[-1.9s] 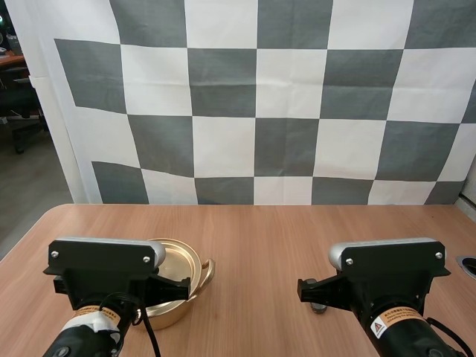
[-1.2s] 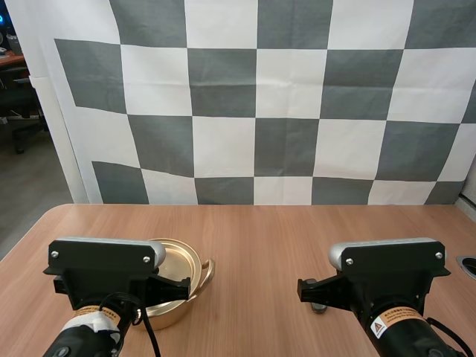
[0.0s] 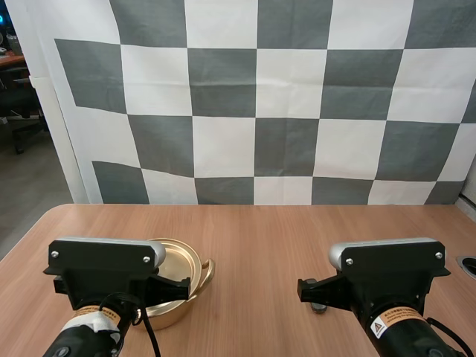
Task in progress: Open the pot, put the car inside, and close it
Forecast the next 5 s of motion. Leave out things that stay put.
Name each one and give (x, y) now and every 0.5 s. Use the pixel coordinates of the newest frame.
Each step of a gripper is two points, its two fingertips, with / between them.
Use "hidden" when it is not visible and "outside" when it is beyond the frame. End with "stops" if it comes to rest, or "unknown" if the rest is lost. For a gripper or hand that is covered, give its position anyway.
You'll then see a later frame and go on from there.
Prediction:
robot's left gripper: (147, 253)/(147, 253) (147, 253)/(147, 253) (147, 253)/(147, 253) (146, 251)/(146, 251) (134, 198)/(134, 198) (75, 76)/(75, 76) (120, 50)/(120, 50) (119, 125)/(119, 125) (146, 234)/(146, 234) (130, 244)/(130, 244) (130, 245)/(130, 245)
robot's right gripper: (341, 253)/(341, 253) (341, 253)/(341, 253) (339, 254)/(339, 254) (337, 254)/(337, 254) (347, 205)/(347, 205) (352, 182)/(352, 182) (349, 195)/(349, 195) stops

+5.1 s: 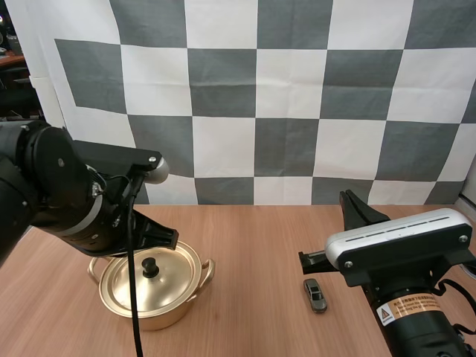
gold pot lid with black knob: (150, 277) (150, 277) (150, 277) (150, 277) (150, 277) (150, 277) (150, 277) (152, 277) (152, 254) (139, 170) (116, 100)
robot's left gripper: (128, 245)/(133, 246) (127, 237)/(168, 255) (128, 252)/(172, 260) (130, 251)/(171, 259) (134, 256)/(173, 263) (136, 259)/(174, 266) (137, 269)/(174, 276) (147, 273)/(163, 275) (148, 263)/(162, 265) (135, 175)/(152, 178) (104, 91)/(126, 95)
robot's right gripper: (349, 198)/(349, 198) (349, 198)/(349, 198) (349, 198)/(349, 198) (349, 198)/(349, 198) (349, 198)/(349, 198) (349, 198)/(349, 198) (349, 198)/(349, 198) (349, 198)/(349, 198) (349, 197)/(349, 197) (354, 187)/(354, 187) (382, 153)/(382, 153)

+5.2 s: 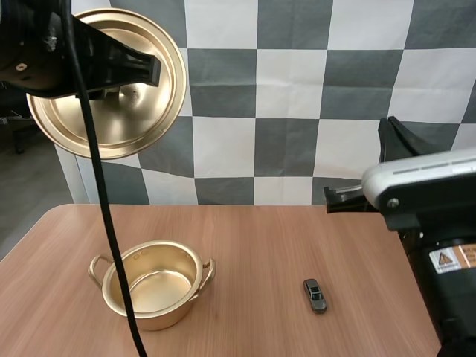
robot's right gripper: (391, 126)/(392, 126) (361, 87)/(361, 87) (349, 219)/(349, 219) (338, 249)/(338, 249) (316, 229)/(341, 219) (297, 261)/(336, 245) (310, 309)/(346, 292) (306, 304)/(341, 287) (303, 302)/(334, 284) (302, 299)/(332, 281) (300, 302)/(329, 285)

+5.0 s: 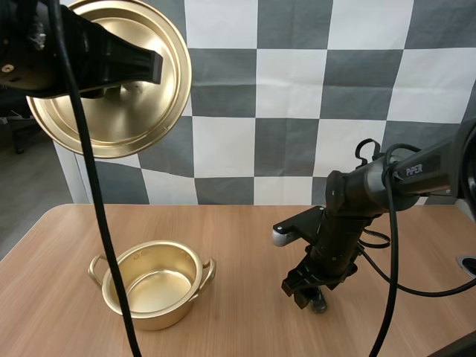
gold pot lid with black knob: (109, 77) (109, 77) (109, 78) (109, 78) (95, 74) (77, 68) (69, 65) (68, 65) (66, 65) (65, 65) (62, 65)
gray toy car: (315, 295) (312, 293) (309, 280) (305, 264) (283, 240) (256, 215) (225, 216) (191, 231) (162, 234) (163, 253) (158, 274)
robot's left gripper: (91, 72)/(117, 76) (91, 72)/(117, 76) (91, 72)/(117, 77) (91, 72)/(117, 77) (87, 71)/(113, 76) (44, 56)/(76, 63) (37, 53)/(71, 61) (37, 53)/(71, 61) (34, 53)/(68, 61) (30, 53)/(65, 61) (29, 53)/(64, 61)
robot's right gripper: (300, 302)/(329, 285) (307, 298)/(320, 291) (306, 294)/(319, 287) (302, 275)/(316, 269) (282, 223)/(296, 218) (249, 202)/(263, 198) (215, 229)/(227, 223) (193, 225)/(204, 219) (160, 238)/(172, 231) (163, 259)/(174, 252) (153, 281)/(164, 274)

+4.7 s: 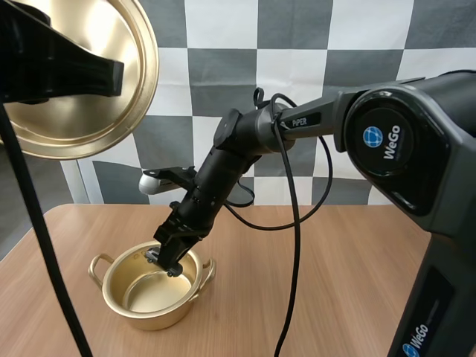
gold pot lid with black knob: (63, 65) (62, 65) (62, 65) (62, 65) (62, 65) (62, 65) (62, 65) (62, 65) (62, 65) (64, 67) (93, 146)
gray toy car: (164, 262) (154, 282) (152, 275) (153, 276) (154, 277) (155, 289) (148, 293) stops
robot's left gripper: (30, 53)/(64, 61) (28, 53)/(62, 62) (28, 53)/(62, 62) (28, 53)/(62, 62) (28, 53)/(62, 62) (28, 53)/(62, 62) (28, 53)/(62, 62) (28, 53)/(62, 62) (28, 53)/(62, 62) (30, 53)/(64, 62) (75, 131)/(101, 137)
robot's right gripper: (163, 265)/(174, 258) (151, 290)/(161, 282) (152, 280)/(162, 272) (154, 281)/(164, 273) (154, 281)/(164, 273) (151, 284)/(168, 271) (151, 275)/(167, 261) (185, 191)/(201, 180) (246, 132)/(260, 132) (331, 55)/(346, 57) (373, 35)/(389, 39)

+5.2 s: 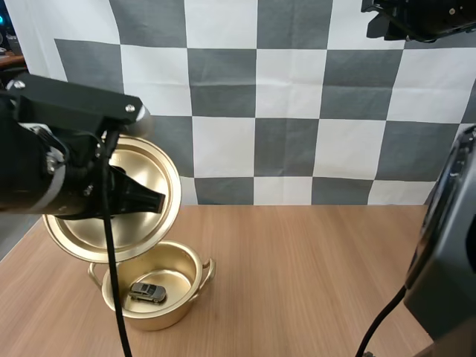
gold pot lid with black knob: (112, 199) (135, 210) (140, 244) (145, 265) (148, 267) (152, 270) (149, 272) (149, 278) stops
robot's left gripper: (98, 185)/(119, 190) (125, 204)/(143, 207) (133, 232)/(149, 234) (138, 252)/(153, 255) (145, 255)/(160, 258) (145, 260)/(160, 262) (142, 261)/(157, 263) (143, 267)/(157, 270) (137, 266)/(163, 271) (132, 256)/(170, 264) (132, 254)/(170, 263)
robot's right gripper: (374, 30)/(391, 34) (372, 2)/(392, 4) (373, 1)/(393, 2) (373, 1)/(393, 2) (373, 1)/(394, 2) (377, 4)/(394, 5) (377, 4)/(394, 5) (377, 4)/(394, 5) (378, 4)/(393, 4) (381, 7)/(394, 7) (372, 75)/(383, 76)

